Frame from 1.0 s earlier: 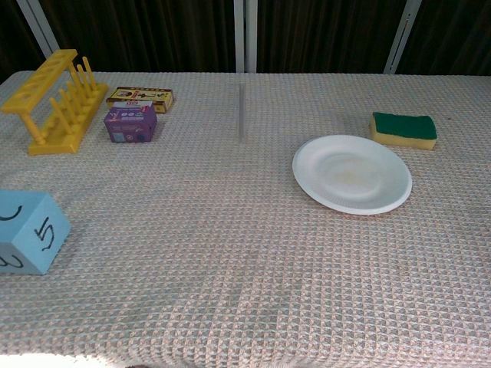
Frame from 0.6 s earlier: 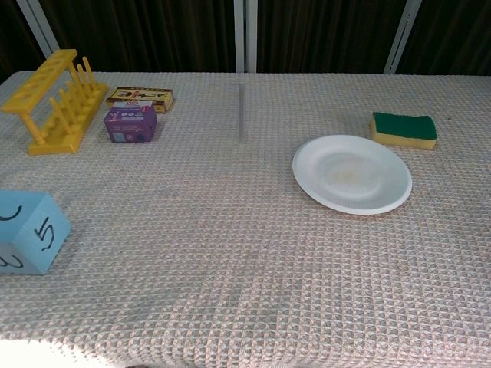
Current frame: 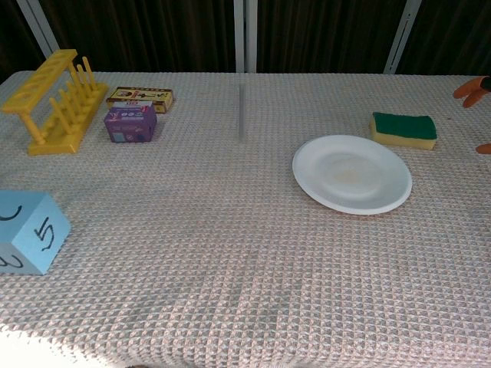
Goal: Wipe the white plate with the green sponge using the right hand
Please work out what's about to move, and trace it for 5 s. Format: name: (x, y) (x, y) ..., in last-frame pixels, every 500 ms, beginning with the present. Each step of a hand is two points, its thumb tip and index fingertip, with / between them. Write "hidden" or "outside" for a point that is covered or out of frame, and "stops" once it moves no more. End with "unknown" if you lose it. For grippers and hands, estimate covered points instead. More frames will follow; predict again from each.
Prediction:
green and yellow sponge: (404, 130) (402, 130) (401, 131) (411, 122) (414, 94) (363, 143) (367, 168) (386, 166) (360, 167) (328, 154) (375, 163)
right robot hand: (476, 149)/(464, 106) (415, 146)/(402, 116) (408, 146)/(399, 122) (419, 130)/(409, 110) (423, 100)/(409, 81) (379, 146)/(356, 128) (383, 173)/(361, 156) (403, 169)/(379, 153) (365, 169)/(343, 159) (336, 155)/(318, 142) (384, 164)/(366, 152)

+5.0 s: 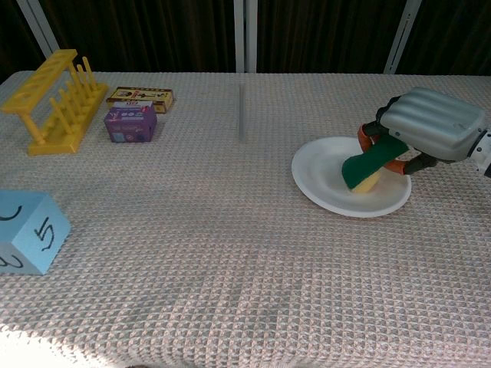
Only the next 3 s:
green and yellow sponge: (375, 163) (337, 157) (357, 119) (371, 100) (369, 119) (377, 130) (377, 130)
white plate: (351, 177) (341, 181) (337, 183) stops
right robot hand: (384, 164)/(366, 152) (346, 160)/(325, 145) (364, 126)/(348, 108) (377, 110)/(365, 92) (399, 119)/(383, 57) (433, 115)/(418, 41) outside

